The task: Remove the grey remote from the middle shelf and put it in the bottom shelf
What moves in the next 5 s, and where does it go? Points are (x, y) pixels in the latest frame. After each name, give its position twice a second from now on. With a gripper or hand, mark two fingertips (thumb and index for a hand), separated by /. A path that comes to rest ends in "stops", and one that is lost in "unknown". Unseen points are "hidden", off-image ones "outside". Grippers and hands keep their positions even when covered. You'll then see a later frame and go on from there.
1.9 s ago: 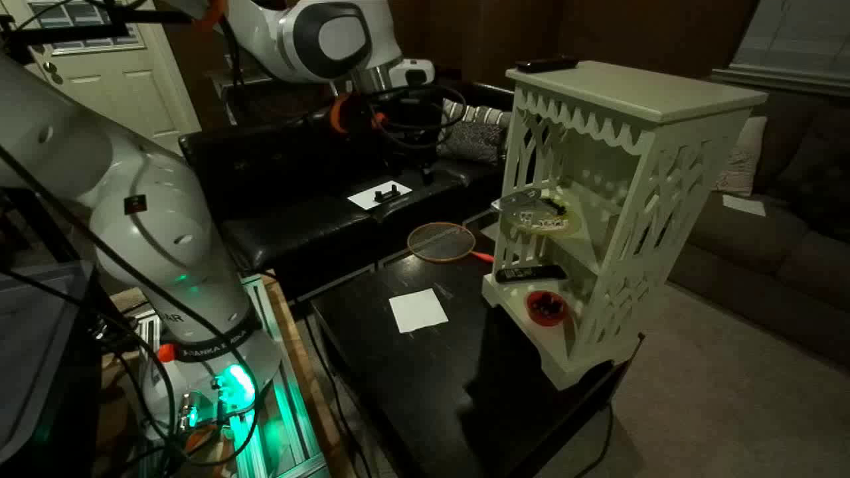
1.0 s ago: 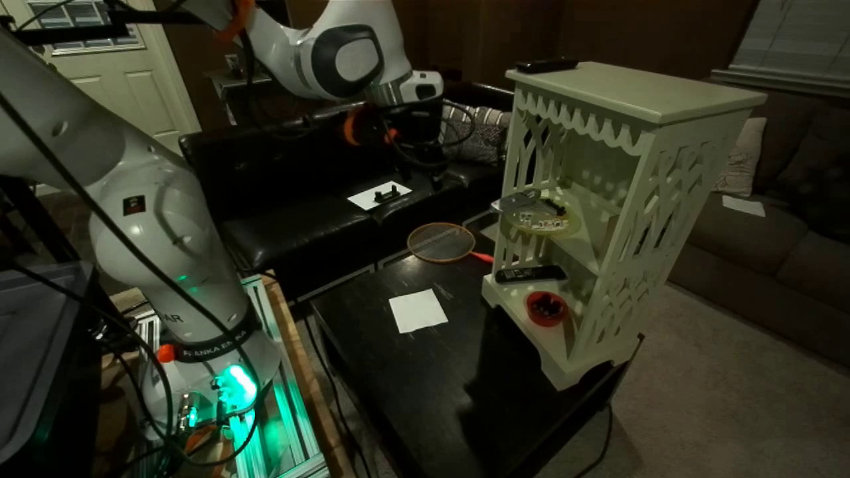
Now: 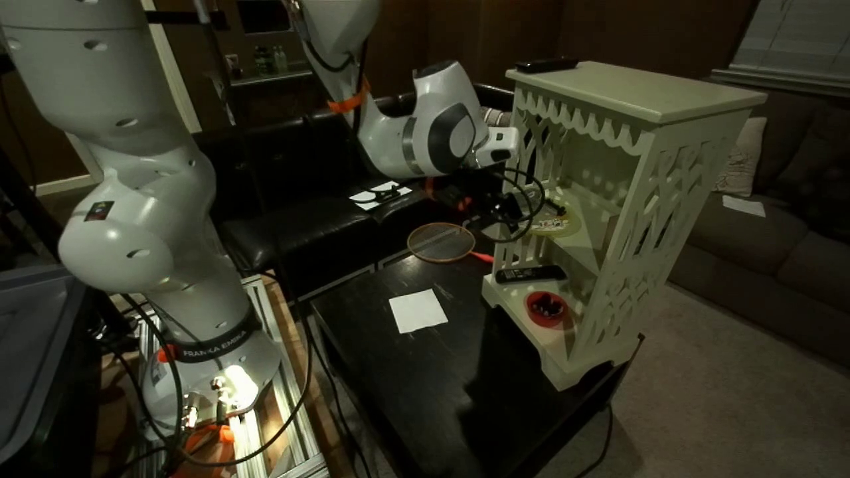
gripper: (515, 228)/(490, 214) (509, 243)/(486, 228) (503, 248)/(481, 232) (514, 245)/(492, 229) (528, 245)/(507, 229) (537, 241)/(517, 224) (545, 233)/(525, 216) (552, 233)/(533, 214) (557, 232)/(536, 214) (552, 221)/(529, 208) (547, 189)/(522, 183)

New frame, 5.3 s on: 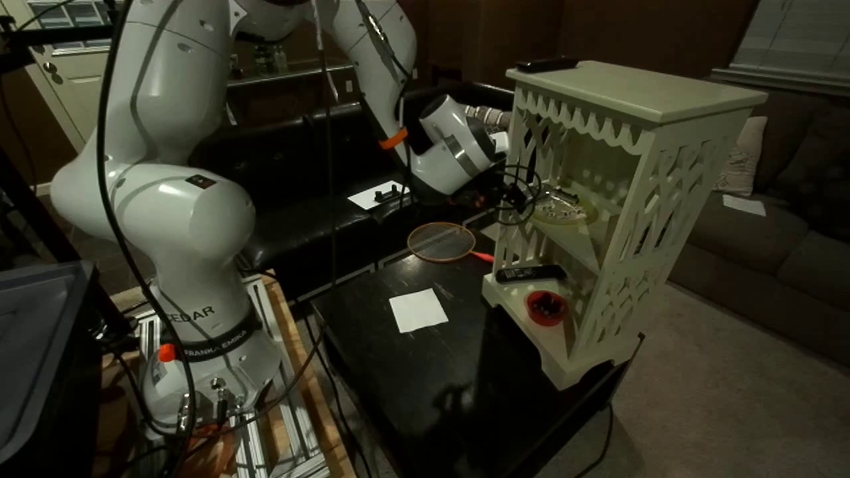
gripper: (522, 210)/(498, 202) (503, 225)/(479, 214) (504, 216)/(479, 206) (505, 193)/(480, 185) (516, 186)/(490, 178) (524, 190)/(498, 182) (528, 192)/(502, 183) (531, 193)/(510, 186) stops

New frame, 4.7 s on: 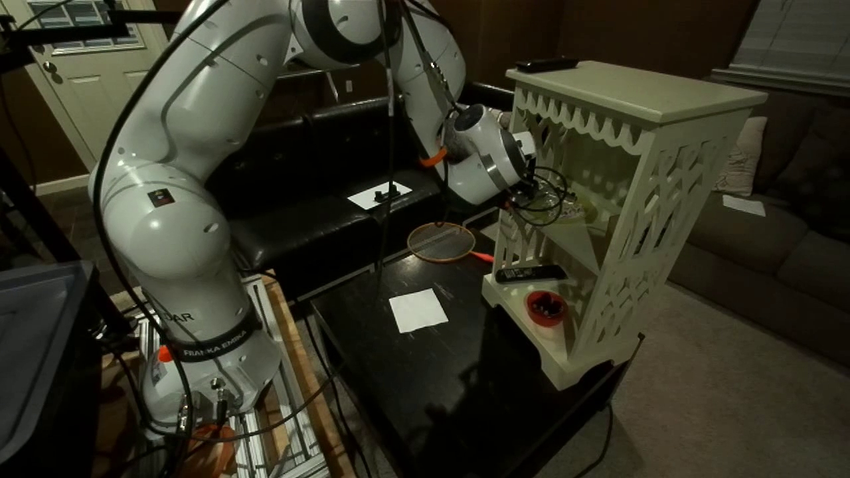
grey remote: (523, 197) (524, 187) (533, 165) (527, 163) (500, 192) (480, 221) (478, 248) (476, 274) hidden hidden hidden
gripper: (531, 196)/(516, 191) (529, 187)/(514, 182) (543, 171)/(526, 168) (553, 172)/(535, 169) (509, 201)/(492, 195) (459, 230)/(442, 224) (455, 236)/(438, 230) (452, 265)/(436, 257) (450, 301)/(433, 291) (458, 310)/(442, 303) (481, 284)/(466, 276)

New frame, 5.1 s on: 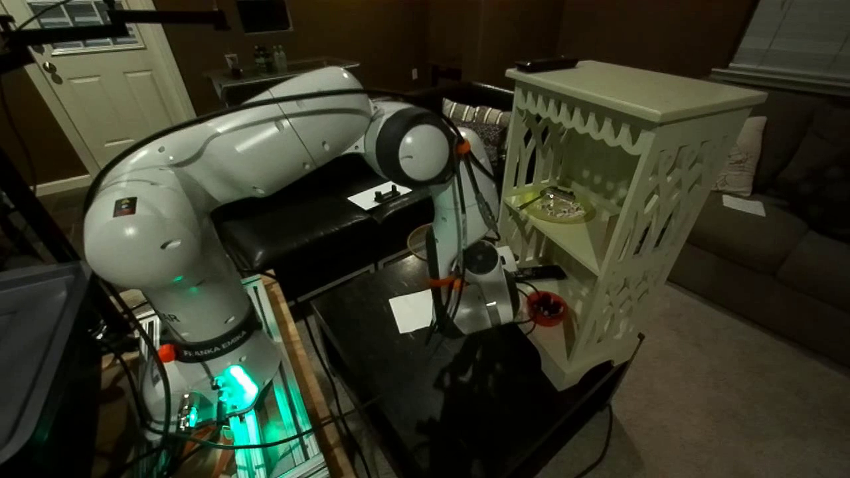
grey remote: hidden hidden hidden hidden (515, 309) (510, 301) (506, 295) stops
human hand: outside outside outside outside outside outside outside (9, 227)/(15, 240) (23, 226)/(33, 239) (35, 226)/(48, 240) (50, 223)/(66, 236)
gripper: (485, 281)/(469, 274) (487, 280)/(472, 272) (495, 281)/(480, 272) (513, 281)/(499, 273) (508, 288)/(494, 281) (512, 273)/(499, 266) (525, 269)/(513, 261) (527, 277)/(515, 269) (524, 274)/(512, 267) (531, 281)/(519, 273) (529, 284)/(517, 277)

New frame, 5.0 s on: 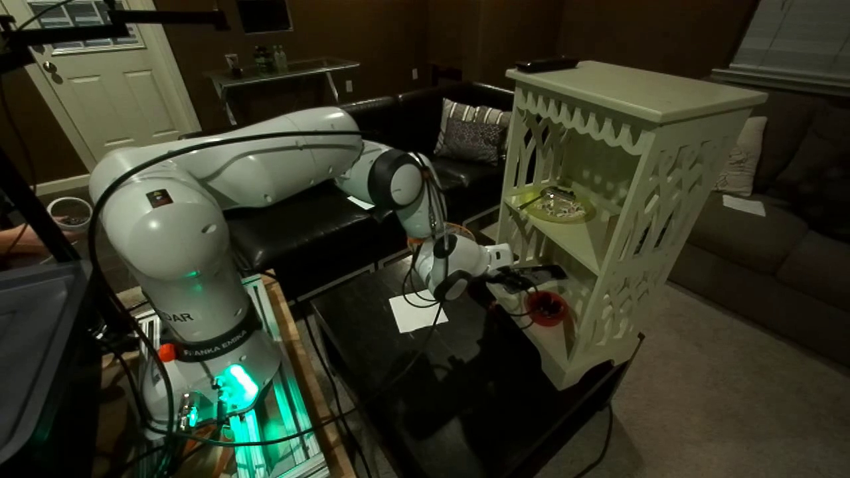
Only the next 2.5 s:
human hand: (50, 223)/(66, 236) (63, 222)/(80, 236) (56, 218)/(71, 233) (38, 213)/(49, 228) (20, 207)/(28, 223) outside
gripper: (529, 284)/(517, 277) (524, 286)/(512, 279) (522, 292)/(510, 285) (521, 299)/(508, 292) (519, 298)/(499, 287) (517, 278)/(495, 271)

